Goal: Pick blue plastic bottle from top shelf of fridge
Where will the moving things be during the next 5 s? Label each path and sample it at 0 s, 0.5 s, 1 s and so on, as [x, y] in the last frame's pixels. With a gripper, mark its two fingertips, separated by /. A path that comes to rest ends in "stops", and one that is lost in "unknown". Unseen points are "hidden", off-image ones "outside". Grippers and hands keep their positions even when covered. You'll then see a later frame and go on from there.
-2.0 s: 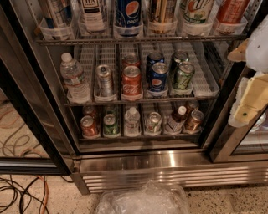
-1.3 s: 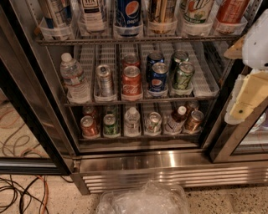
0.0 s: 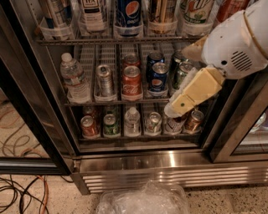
robot gripper with yellow fingers: [168, 112]/[183, 53] [137, 110]/[158, 53] [99, 111]/[134, 59] [88, 114]/[129, 66] [56, 116]/[108, 68] [14, 117]/[79, 67] [0, 116]/[70, 67] [8, 111]/[74, 68] [32, 96]/[89, 73] [44, 88]/[95, 74] [46, 82]/[95, 71]

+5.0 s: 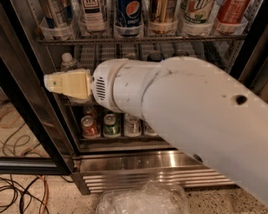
robot gripper with yellow fingers: [46, 82]/[95, 71] [63, 65]/[109, 63] [56, 52]/[103, 54] [36, 42]/[87, 45] [15, 32]/[71, 36] [5, 28]/[60, 32] [0, 26]/[49, 29] [0, 25]/[45, 27] [0, 26]/[46, 28] [7, 39]/[55, 38] [15, 52]/[58, 45]

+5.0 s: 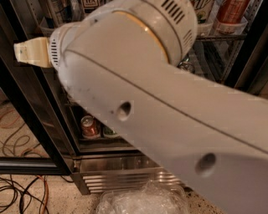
robot gripper with yellow fingers: [15, 52]/[58, 45] [11, 53]/[52, 44] [8, 47]/[48, 40] [3, 45]/[46, 37] [55, 39]/[47, 31] [109, 33]/[50, 25] [115, 24]/[57, 20] [116, 21]/[59, 17] [114, 16]/[62, 14] [112, 11]/[66, 11] [113, 9]/[68, 10]

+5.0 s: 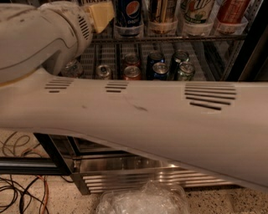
robot gripper with yellow fingers: [113, 9]/[68, 10] [115, 9]/[70, 10] [116, 9]/[72, 10] [117, 9]/[73, 10] [118, 7]/[75, 9] [117, 8]/[75, 10] [116, 10]/[75, 12] [115, 10]/[74, 12] [112, 10]/[76, 11] [110, 9]/[79, 11] [110, 8]/[81, 11]

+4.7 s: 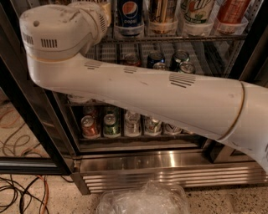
plastic tea bottle with white label: [93, 13] [93, 13] [93, 13] [94, 12] hidden hidden [93, 8] [92, 4] [89, 7] [88, 14] [93, 27]
robot gripper with yellow fingers: [110, 9]/[80, 11] [109, 8]/[81, 11] [109, 8]/[81, 10] [110, 7]/[82, 9] [109, 5]/[81, 8] [108, 3]/[80, 6] [107, 0]/[78, 3] [103, 0]/[75, 0] [100, 7]/[70, 8] [100, 21]/[68, 22] [108, 40]/[73, 41]

